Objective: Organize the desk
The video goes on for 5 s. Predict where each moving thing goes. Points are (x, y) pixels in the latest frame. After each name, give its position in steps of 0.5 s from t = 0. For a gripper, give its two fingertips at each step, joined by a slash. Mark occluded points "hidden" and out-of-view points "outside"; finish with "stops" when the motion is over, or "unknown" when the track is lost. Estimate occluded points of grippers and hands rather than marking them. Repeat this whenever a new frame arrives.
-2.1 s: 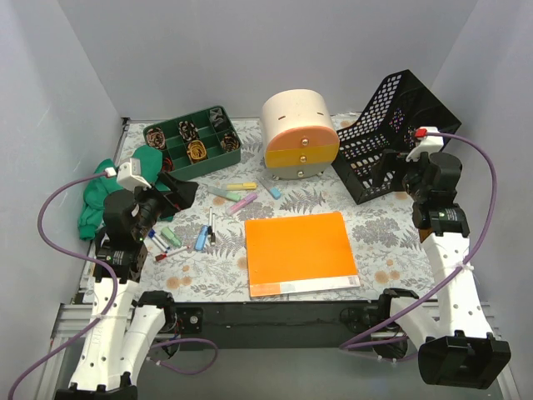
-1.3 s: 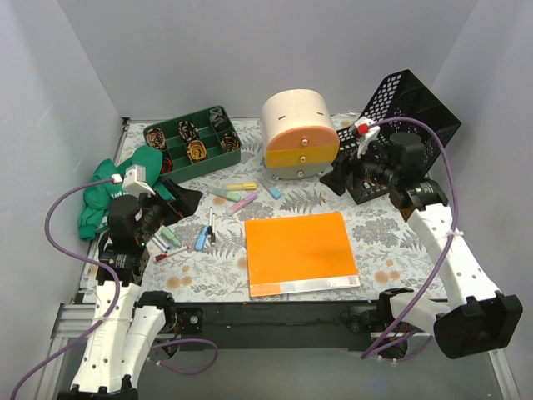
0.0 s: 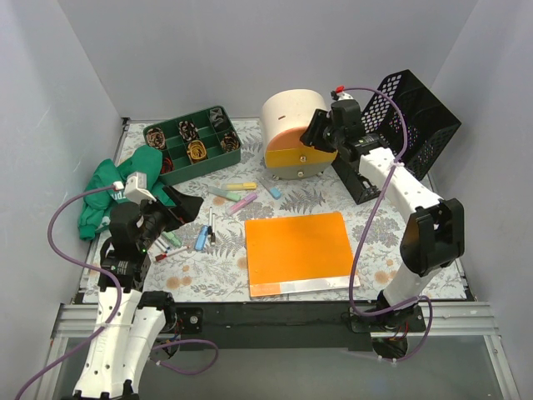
orange top drawer: (302, 137) (301, 135) (304, 142) (307, 151) stops
pink highlighter: (242, 203) (242, 203) (242, 203) (242, 203) (242, 203) (242, 203) (242, 203) (242, 203) (243, 202) (242, 196) (245, 171)
robot's left gripper: (179, 207)/(201, 198) (179, 209)/(202, 200) (182, 209)/(203, 201) (188, 209)/(208, 200) (194, 207)/(213, 197) (201, 203)/(221, 192) (220, 206)/(239, 207) (230, 204)/(244, 209) (228, 205)/(240, 210) (234, 208)/(238, 210) (230, 182)/(236, 185)
robot's right gripper: (302, 138)/(313, 141) (302, 136)/(308, 138) (309, 147)/(315, 149) (312, 160)/(318, 162) (309, 160)/(322, 163) (309, 166)/(328, 163) (318, 205)/(329, 185) (322, 215)/(331, 193) (324, 214)/(334, 192) stops

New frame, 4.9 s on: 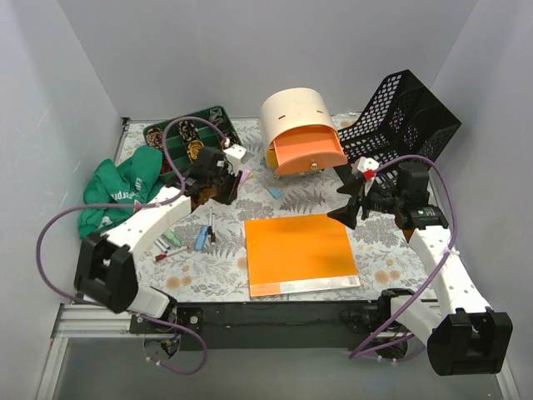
pink highlighter: (239, 183) (268, 122) (298, 122) (312, 139) (310, 152) stops
robot's left gripper: (230, 194)/(235, 196) (255, 120)/(261, 125) (292, 134)/(296, 139) (297, 137)/(305, 146) (272, 129)/(296, 149) (186, 176)/(220, 185) (136, 201)/(168, 195) (139, 202)/(172, 197) stops
robot's right gripper: (327, 212)/(337, 190) (328, 212)/(337, 190) (328, 212)/(338, 189) (328, 212)/(338, 189) (328, 216)/(336, 192) (285, 227)/(285, 199) (233, 203)/(238, 179) (251, 190)/(258, 175) (260, 190)/(264, 179) (264, 188)/(269, 178) (260, 193)/(263, 186)

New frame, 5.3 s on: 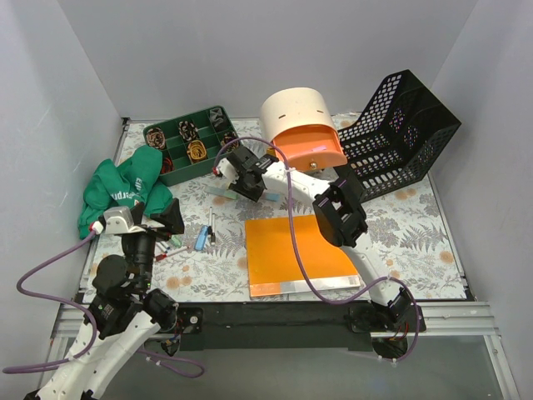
blue highlighter: (263, 195) (261, 197) (260, 200) (251, 179) (277, 141) (301, 134) (304, 147) stops
robot's left gripper: (143, 201)/(177, 197) (144, 201)/(178, 197) (145, 201)/(179, 197) (147, 200)/(180, 198) (149, 200)/(183, 198) (156, 199)/(189, 198) (195, 200)/(222, 198) (216, 213)/(237, 198) (214, 203)/(224, 188) (214, 199)/(222, 185) (217, 193)/(223, 184)
robot's right gripper: (253, 200)/(257, 192) (251, 202)/(256, 191) (250, 205)/(252, 199) (238, 184)/(240, 177) (267, 140)/(270, 132) (302, 135)/(304, 128) (304, 140)/(309, 126) (324, 167)/(339, 145) (331, 195)/(345, 177) (330, 192)/(344, 173) (331, 192)/(344, 172)

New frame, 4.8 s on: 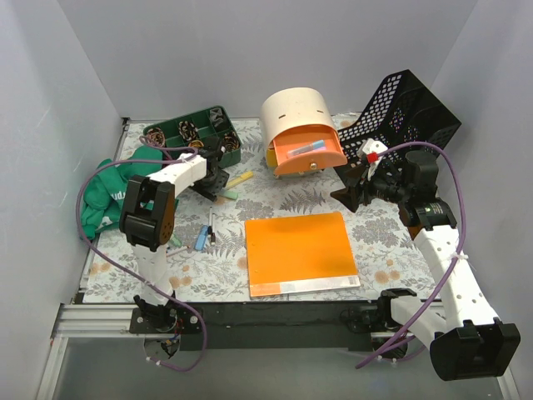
green highlighter: (222, 193) (222, 191) (222, 192) (220, 191) (222, 175) (259, 142) (299, 122) (306, 147) (303, 147) (303, 147) hidden
robot's left gripper: (215, 198)/(222, 187) (218, 192)/(222, 184) (213, 200)/(221, 190) (214, 200)/(218, 196) (216, 189)/(221, 185) (249, 133)/(255, 135) (299, 121)/(303, 125) (301, 124)/(314, 136) (242, 133)/(271, 152) (181, 191)/(214, 200) (199, 196)/(229, 203)
robot's right gripper: (331, 192)/(344, 173) (331, 192)/(345, 172) (331, 192)/(345, 172) (332, 192)/(345, 172) (332, 191)/(346, 171) (336, 188)/(351, 169) (336, 188)/(352, 169) (336, 188)/(352, 169) (325, 212)/(330, 186) (270, 202)/(262, 174) (253, 163)/(258, 136)

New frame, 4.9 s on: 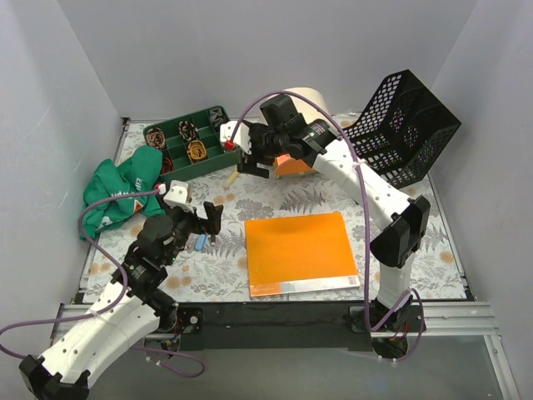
yellow highlighter: (235, 174) (235, 174) (235, 174) (235, 174) hidden hidden hidden (247, 133) (278, 134) (306, 137) (302, 143)
robot's left gripper: (191, 198)/(222, 205) (212, 179)/(239, 179) (224, 176)/(246, 176) (227, 174)/(241, 175) (228, 176)/(238, 177) (228, 178)/(236, 180) (227, 182)/(233, 183) (230, 153)/(236, 155) (284, 129)/(289, 133) (297, 137)/(307, 146) (273, 131)/(297, 146)
robot's right gripper: (244, 172)/(245, 145) (316, 158)/(332, 135) (339, 179)/(355, 161) (337, 179)/(350, 159) (337, 179)/(351, 159) (337, 179)/(351, 159) (337, 179)/(351, 159) (337, 179)/(351, 159) (336, 181)/(350, 161) stops

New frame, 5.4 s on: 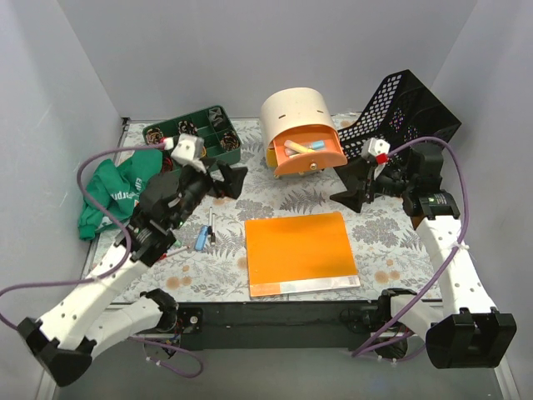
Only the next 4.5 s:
orange top drawer: (308, 152) (308, 152) (308, 152) (308, 152) (308, 152) (308, 152) (308, 152) (307, 149) (304, 141) (302, 136)
robot's left gripper: (215, 158)/(247, 166) (179, 196)/(209, 194) (175, 210)/(205, 207) (192, 207)/(221, 201) (210, 197)/(239, 193) (227, 190)/(256, 189) (217, 197)/(245, 197) (200, 206)/(228, 203) stops
robot's right gripper: (328, 195)/(336, 171) (271, 223)/(269, 197) (279, 219)/(279, 197) (304, 214)/(305, 195) (307, 210)/(307, 199) (312, 209)/(312, 202) (320, 187)/(320, 187) (324, 169)/(324, 169) (316, 146)/(316, 146) (310, 139)/(310, 137)

